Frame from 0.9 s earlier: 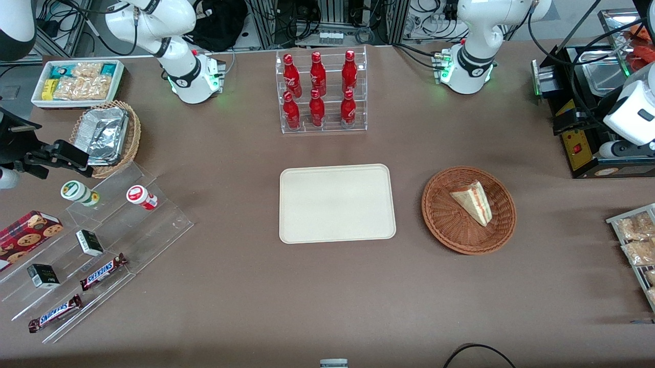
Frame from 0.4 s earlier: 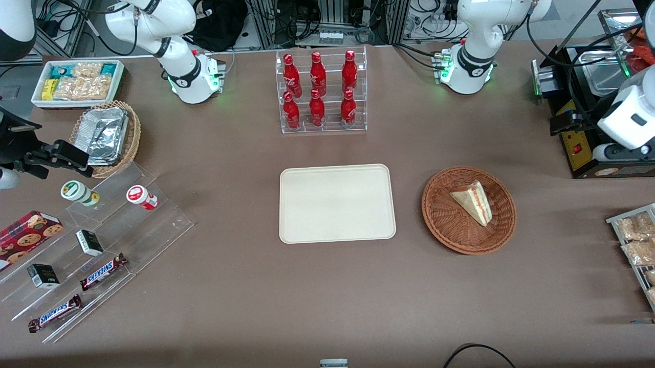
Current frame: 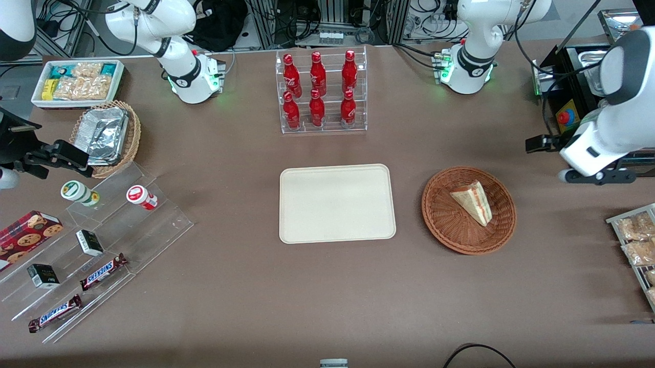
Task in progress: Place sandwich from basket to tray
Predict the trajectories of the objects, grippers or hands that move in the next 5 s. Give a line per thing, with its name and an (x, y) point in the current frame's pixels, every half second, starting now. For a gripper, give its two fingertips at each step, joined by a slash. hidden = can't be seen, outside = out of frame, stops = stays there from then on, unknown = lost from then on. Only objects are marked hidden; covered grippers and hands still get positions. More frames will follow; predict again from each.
triangular sandwich: (474, 202) (474, 202) (474, 202) (474, 202) (474, 202) (474, 202) (474, 202) (474, 202) (474, 202) (471, 196) (433, 191)
gripper: (530, 149)/(568, 148) (510, 163)/(544, 163) (492, 174)/(523, 171) (488, 186)/(517, 176) (481, 192)/(505, 178) (476, 200)/(495, 180) (472, 202)/(489, 182) (465, 203)/(482, 183) (465, 199)/(473, 190) (467, 185)/(472, 182) (431, 176)/(436, 175)

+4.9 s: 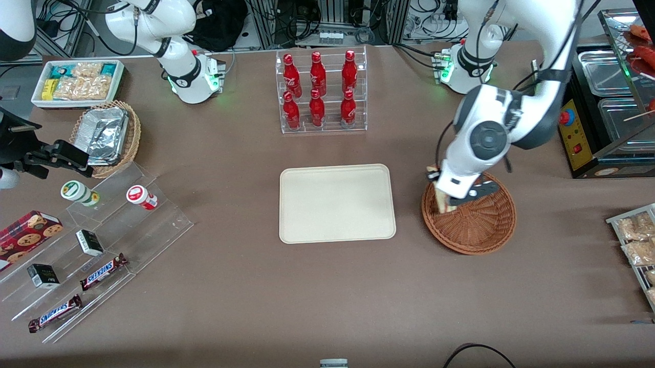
triangular sandwich: (442, 191) (386, 192) (354, 196) (339, 199) stops
gripper: (440, 177)/(444, 175) (388, 177)/(393, 176) (352, 183)/(357, 182) (338, 186)/(342, 185) (334, 189)/(339, 188) (322, 193)/(345, 186) (333, 178)/(363, 171) (363, 183)/(393, 175) (405, 187)/(437, 179) (446, 175)/(480, 170) (485, 155)/(521, 154)

